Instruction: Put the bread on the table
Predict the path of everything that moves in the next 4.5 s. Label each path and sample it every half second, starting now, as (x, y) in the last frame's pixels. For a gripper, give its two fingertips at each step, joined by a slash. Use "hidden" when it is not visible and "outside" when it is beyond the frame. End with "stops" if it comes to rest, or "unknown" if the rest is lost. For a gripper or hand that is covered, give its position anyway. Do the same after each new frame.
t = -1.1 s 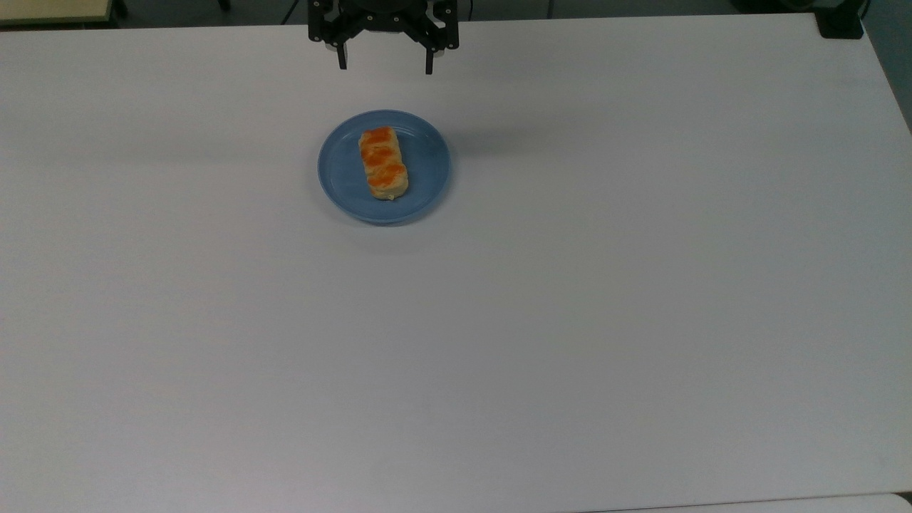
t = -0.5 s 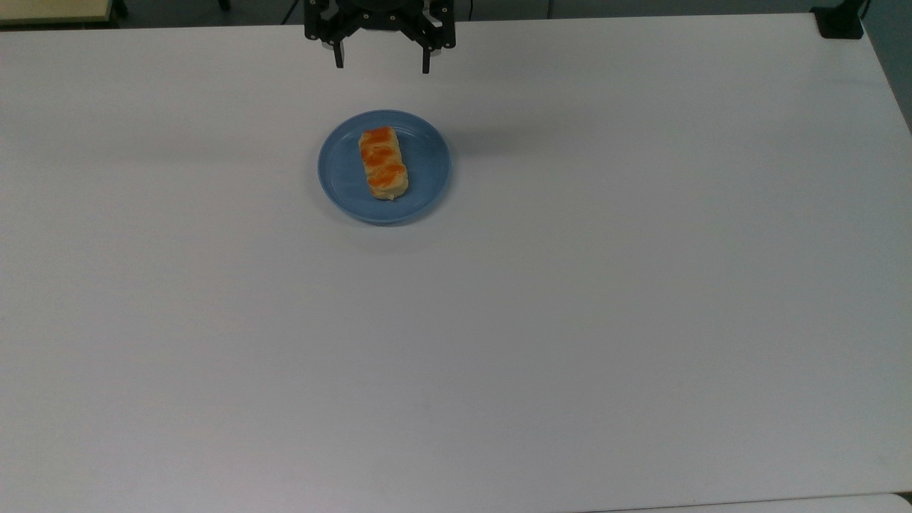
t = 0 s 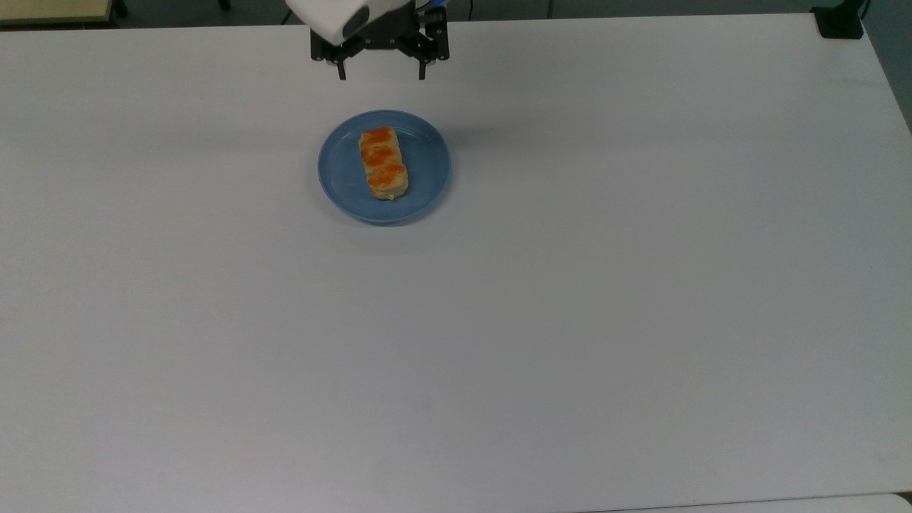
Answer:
golden bread roll: (383, 162) (383, 162) (381, 162) (372, 160) (334, 152) (238, 160) (208, 176) stops
gripper: (347, 74)/(418, 73) (347, 130)/(406, 128) (350, 156)/(397, 155) (368, 151)/(384, 150) (325, 142)/(339, 141) (225, 149)/(241, 148) (189, 172)/(216, 172) (168, 168)/(233, 167) (296, 137)/(368, 144) (342, 59)/(419, 66)

